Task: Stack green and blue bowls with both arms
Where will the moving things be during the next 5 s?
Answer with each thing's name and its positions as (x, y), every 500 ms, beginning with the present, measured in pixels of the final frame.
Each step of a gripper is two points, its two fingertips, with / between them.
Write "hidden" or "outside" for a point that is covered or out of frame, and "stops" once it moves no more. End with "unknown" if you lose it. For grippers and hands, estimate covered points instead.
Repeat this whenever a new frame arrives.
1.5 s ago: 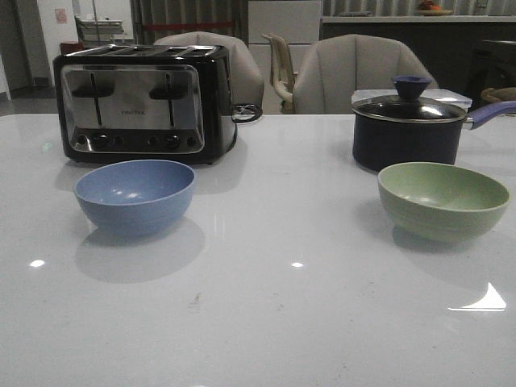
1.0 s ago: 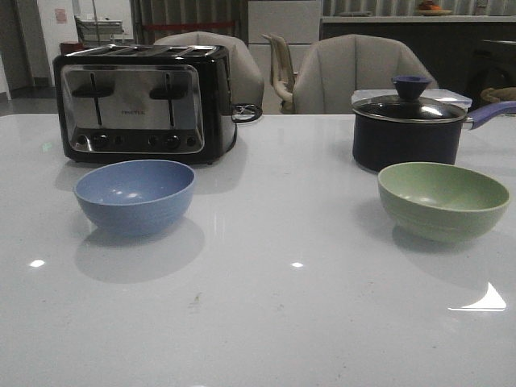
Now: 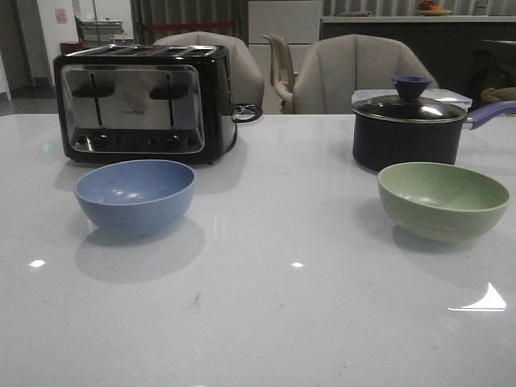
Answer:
green bowl: (443, 202) (443, 202) (443, 202) (443, 202) (442, 201) (440, 200) (421, 172) (318, 183) (248, 237) (238, 244) (238, 244)
robot's right gripper: outside outside outside outside (506, 157)/outside (469, 204)/(513, 209) (479, 191)/(498, 193) (353, 163)/(369, 163) (283, 233)/(304, 232) (295, 174)/(340, 172) (470, 86)/outside

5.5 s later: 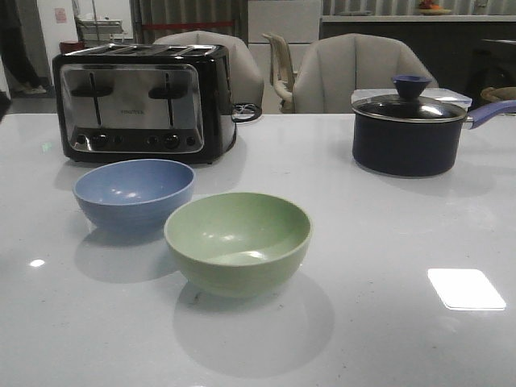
blue bowl: (135, 198) (135, 198) (129, 159) (122, 119) (116, 79) (209, 151) (231, 201) (231, 216) stops
robot's left gripper: outside (58, 169)/(104, 176) (84, 202)/(114, 210) (78, 180)/(88, 182) (69, 72)/(81, 72) (180, 142)/(191, 142) (190, 195)/(202, 195) (165, 185)/(202, 185) outside outside outside

